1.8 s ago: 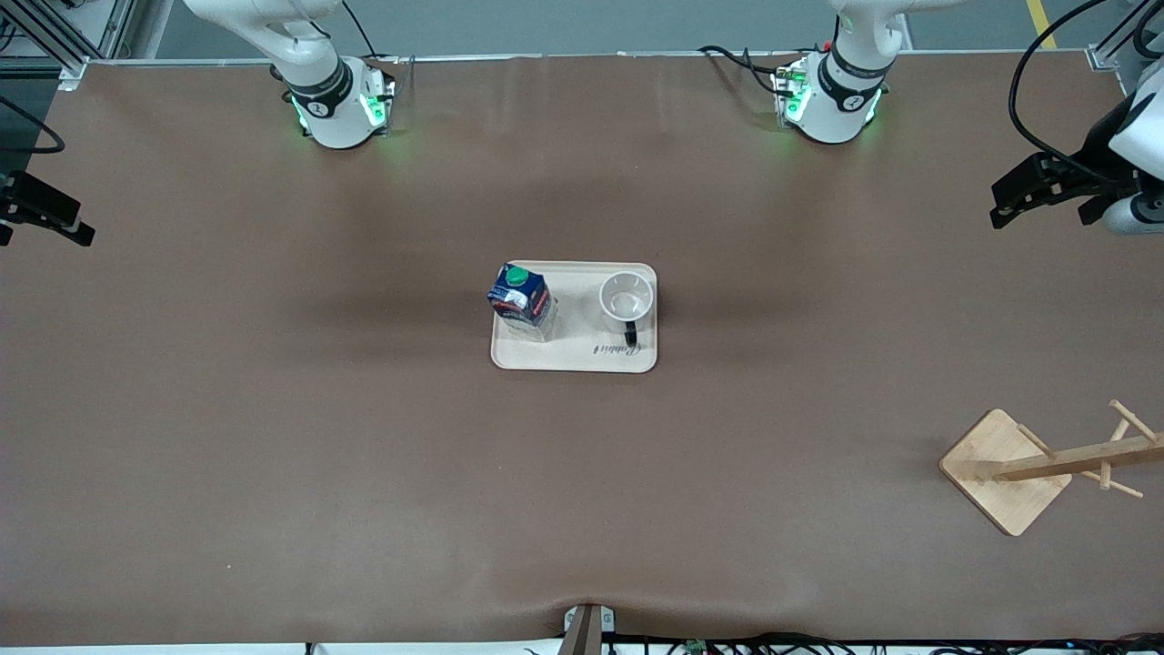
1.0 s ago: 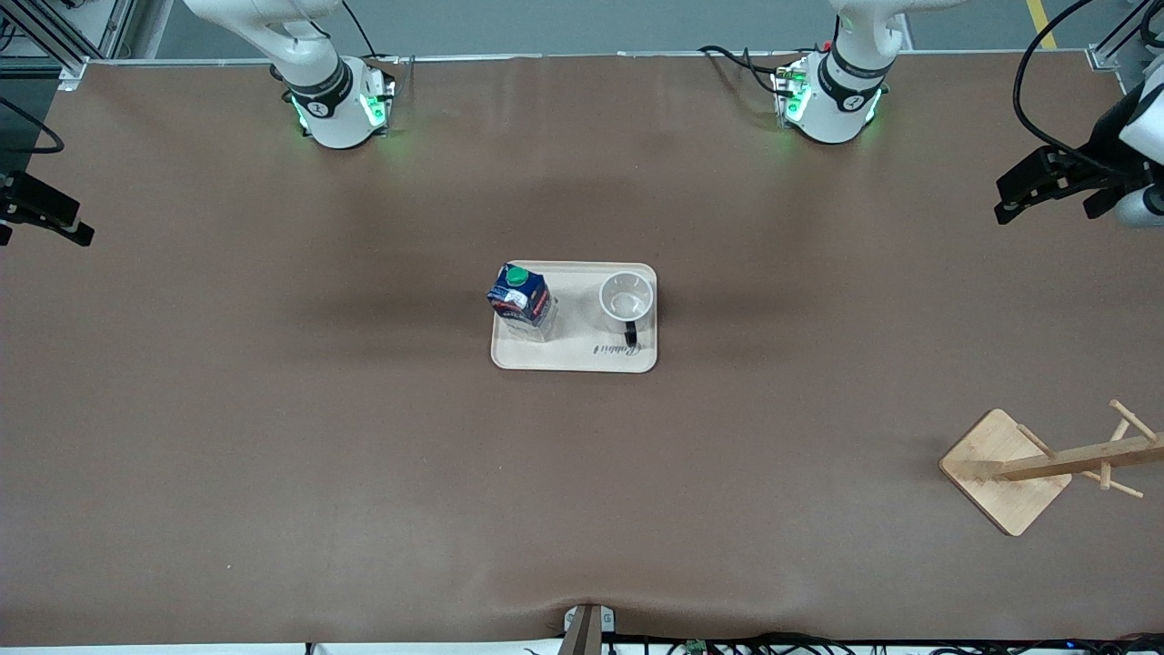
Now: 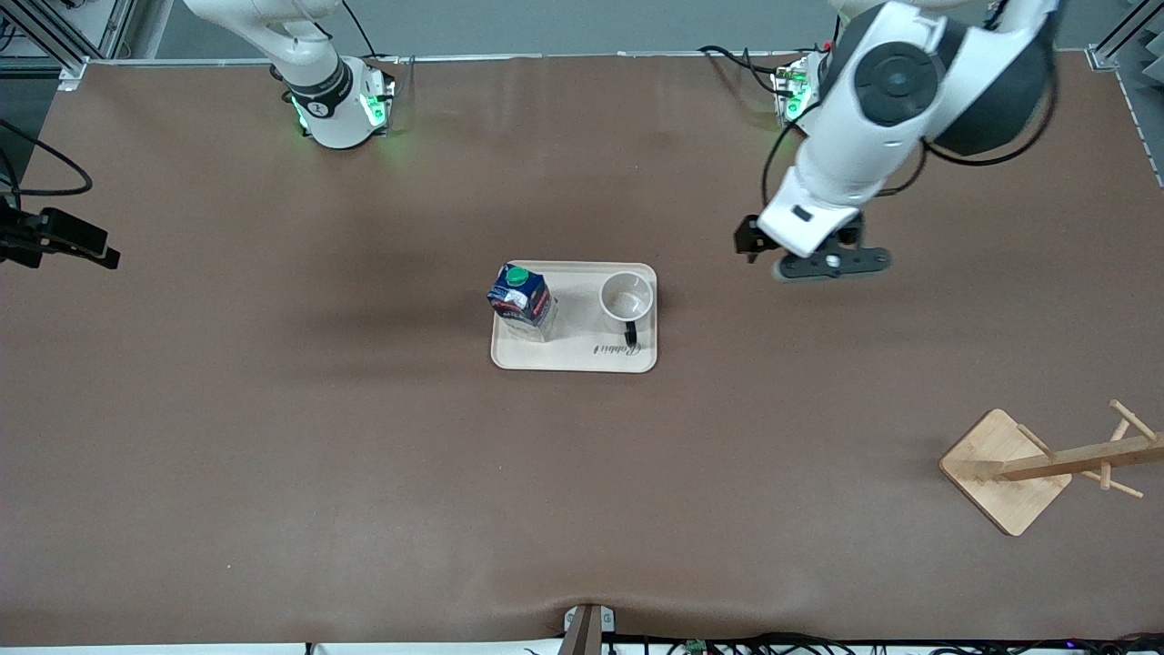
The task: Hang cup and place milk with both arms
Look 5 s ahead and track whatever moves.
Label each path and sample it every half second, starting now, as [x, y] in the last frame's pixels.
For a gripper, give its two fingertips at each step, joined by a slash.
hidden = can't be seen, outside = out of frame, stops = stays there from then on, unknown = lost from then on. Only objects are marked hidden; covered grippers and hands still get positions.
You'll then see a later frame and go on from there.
blue milk carton: [522, 300] [522, 300] [522, 300] [522, 300] [522, 300] [522, 300] [522, 301] [524, 302] [527, 303] [512, 295] [423, 310]
white smiley mug: [626, 300] [626, 300] [624, 302] [623, 303] [625, 316] [657, 344] [742, 356] [851, 343] [961, 337] [1037, 348] [1065, 357]
robot's left gripper: [754, 256]/[816, 251] [671, 255]/[725, 249] [637, 291]/[680, 284] [627, 296]/[653, 290] [637, 305]/[640, 305] [676, 339]/[679, 339] [770, 347]/[773, 346] [882, 339]/[886, 339] [999, 338]/[1003, 338] [1083, 351]/[1087, 351] [1090, 369]/[1094, 370]
robot's right gripper: [41, 260]/[113, 261] [55, 278]/[126, 279] [78, 300]/[145, 301] [111, 309]/[174, 310] [186, 317]/[241, 321] [314, 309]/[372, 311] [412, 292]/[466, 307] [479, 270]/[528, 290] [499, 277]/[545, 297] [502, 274]/[534, 291] [382, 278]/[413, 294]

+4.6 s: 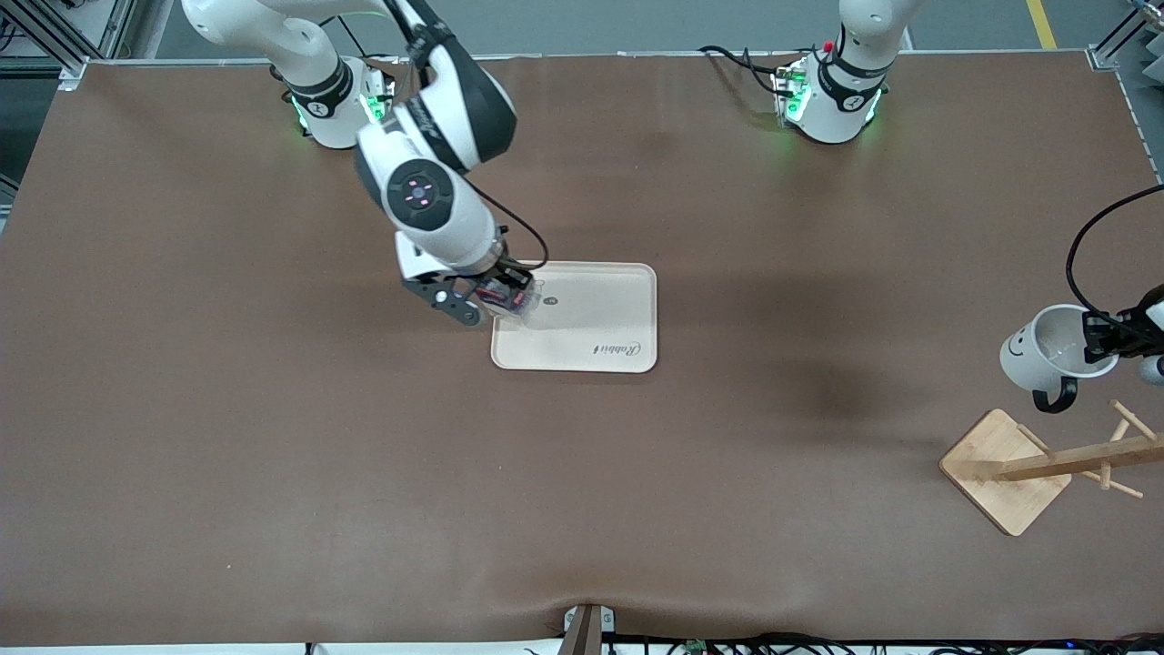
blue milk carton: [507, 293] [396, 315] [285, 338] [220, 349] [225, 344] stops
white smiley mug: [1053, 351] [1069, 359] [1085, 367] [1100, 371] [1114, 369] [1091, 424] stops
robot's left gripper: [1090, 357]/[1094, 357] [1099, 369]/[1102, 370] [1126, 376]/[1130, 376] [1137, 381]/[1141, 382] [1157, 381]/[1161, 382] [1157, 390]/outside [1148, 365]/outside [1137, 329]/outside [1127, 315]/outside [1106, 275]/outside [1060, 246]/[1148, 246]
robot's right gripper: [486, 264]/[518, 284] [336, 295]/[369, 308] [185, 328]/[218, 335] [173, 335]/[203, 341] [183, 331]/[211, 336] [176, 329]/[213, 336] [166, 329]/[213, 337] [158, 316]/[206, 322] [123, 303]/[178, 307] [105, 309]/[167, 312] [42, 292]/[115, 293]

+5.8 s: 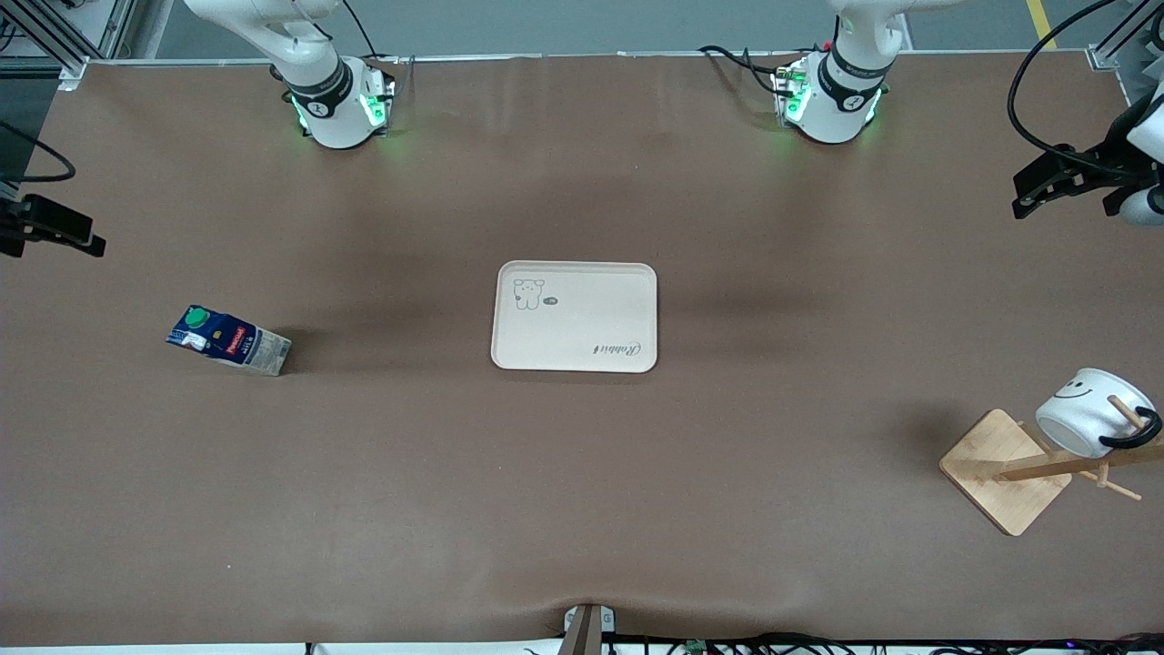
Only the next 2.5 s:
robot's right gripper: [24, 250]/[99, 250] [8, 235]/[87, 234] stops

